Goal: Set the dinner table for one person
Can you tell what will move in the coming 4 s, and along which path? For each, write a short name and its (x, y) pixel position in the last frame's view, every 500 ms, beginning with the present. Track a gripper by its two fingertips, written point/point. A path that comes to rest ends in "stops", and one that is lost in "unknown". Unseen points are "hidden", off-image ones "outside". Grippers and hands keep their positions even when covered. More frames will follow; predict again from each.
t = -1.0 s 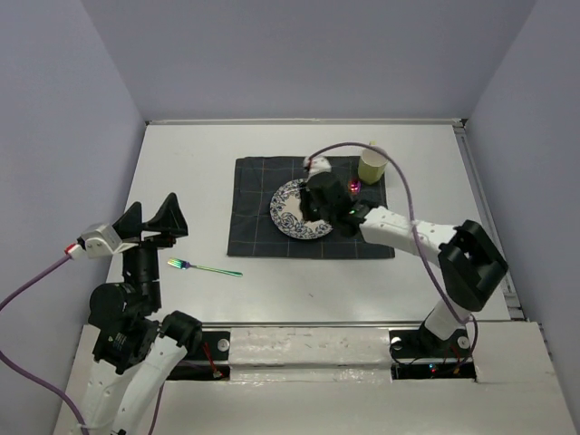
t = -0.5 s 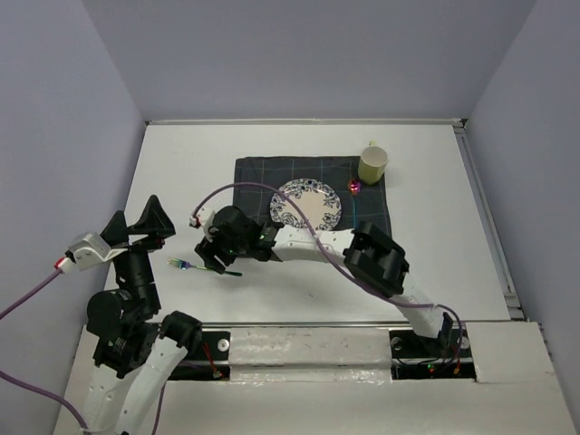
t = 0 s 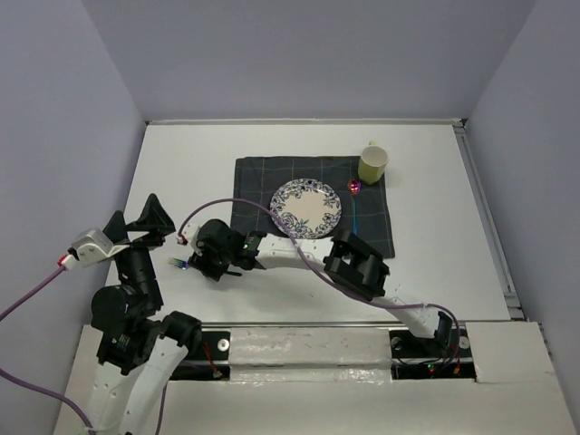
iridescent metal fork: (205, 267) (213, 265) (220, 251) (245, 212) (256, 205) (259, 208) stops
robot's left gripper: (118, 209)/(151, 193) (119, 208)/(152, 193) (114, 212)/(146, 197) (117, 211)/(149, 200) (124, 211)/(155, 204) (124, 211)/(156, 205) (125, 211)/(156, 205) (130, 207)/(162, 200) (163, 208)/(194, 200)
robot's right gripper: (204, 276)/(209, 264) (202, 272)/(202, 272) (219, 249)/(219, 249) (244, 209)/(244, 209) (257, 200)/(257, 200) (260, 205)/(260, 205) (254, 206)/(266, 207) (258, 176)/(288, 177) (364, 222)/(385, 212)

